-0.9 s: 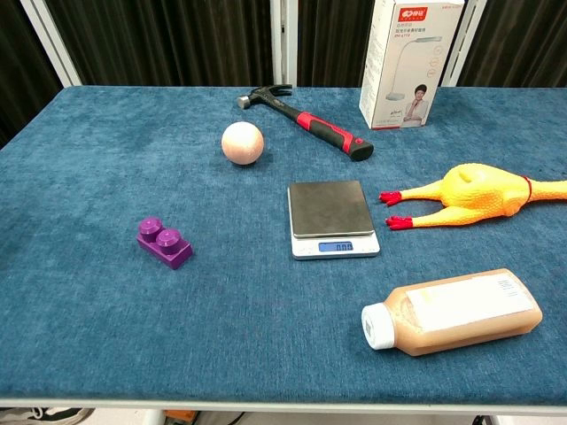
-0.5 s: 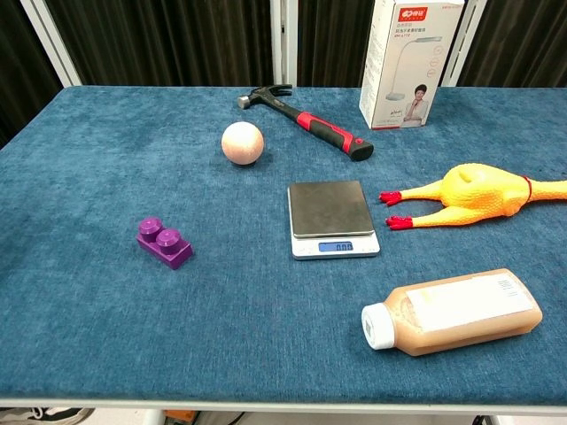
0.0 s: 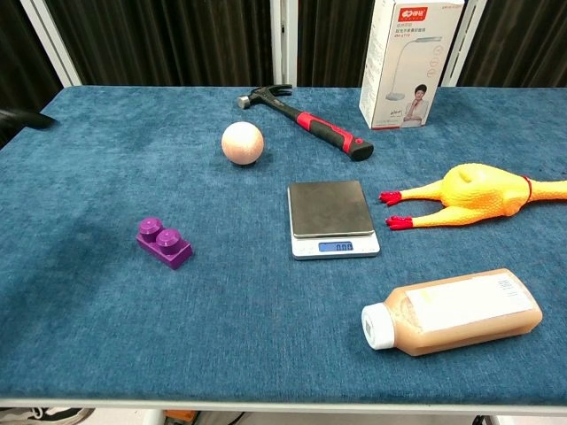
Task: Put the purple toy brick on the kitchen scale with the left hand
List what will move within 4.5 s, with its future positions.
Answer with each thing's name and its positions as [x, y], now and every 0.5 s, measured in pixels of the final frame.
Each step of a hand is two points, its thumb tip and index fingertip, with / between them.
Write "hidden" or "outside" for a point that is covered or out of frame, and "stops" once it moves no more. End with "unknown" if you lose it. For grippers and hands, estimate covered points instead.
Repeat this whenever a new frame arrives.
purple toy brick: [164, 243] [164, 243] [163, 245] [155, 250] [192, 212] [270, 203] [327, 196] [337, 200] stops
left robot hand: [0, 226]/[56, 122] [113, 282]/[179, 182] [138, 277]/[180, 217] [157, 272]/[173, 241] [198, 230]/[207, 199] [275, 220]/[285, 190] [332, 214]/[341, 183] [314, 208]/[349, 144] outside outside

